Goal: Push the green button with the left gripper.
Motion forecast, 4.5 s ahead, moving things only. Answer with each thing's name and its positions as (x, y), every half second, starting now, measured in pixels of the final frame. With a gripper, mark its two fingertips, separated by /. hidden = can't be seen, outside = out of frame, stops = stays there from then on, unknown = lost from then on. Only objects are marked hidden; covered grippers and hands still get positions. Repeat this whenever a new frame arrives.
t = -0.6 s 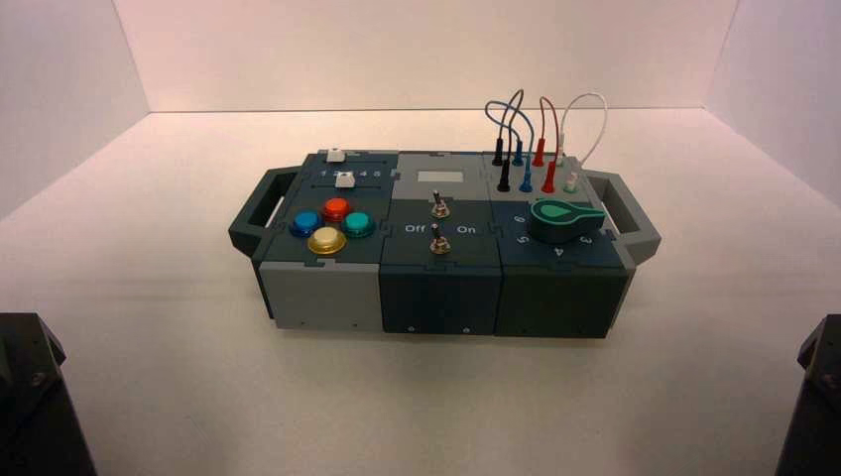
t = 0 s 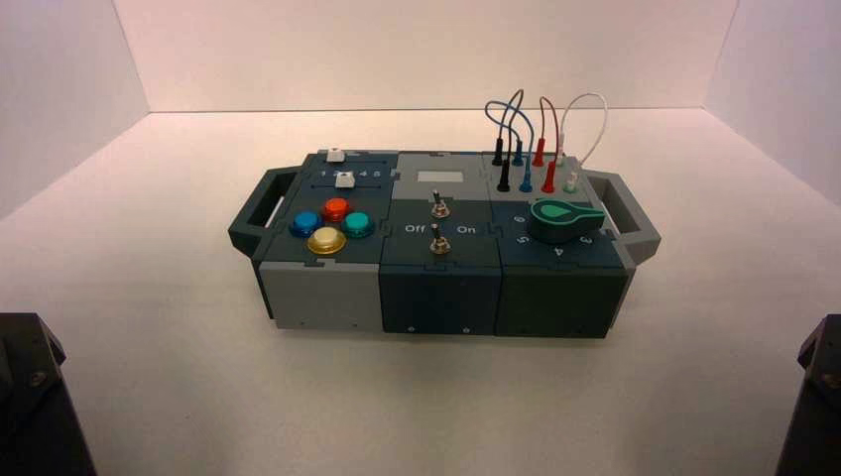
robot's left gripper: outside outside outside outside (257, 8)/(257, 8) (295, 64)/(295, 64) (356, 137)/(356, 137) (377, 192)/(378, 192) (380, 221)/(380, 221) (384, 184)/(384, 184)
robot's right gripper: outside outside outside (586, 21)/(586, 21) (519, 18)/(519, 18) (491, 43)/(491, 43) (507, 57)/(508, 57) (512, 49)/(512, 49) (512, 48)/(513, 48) (525, 43)/(526, 43)

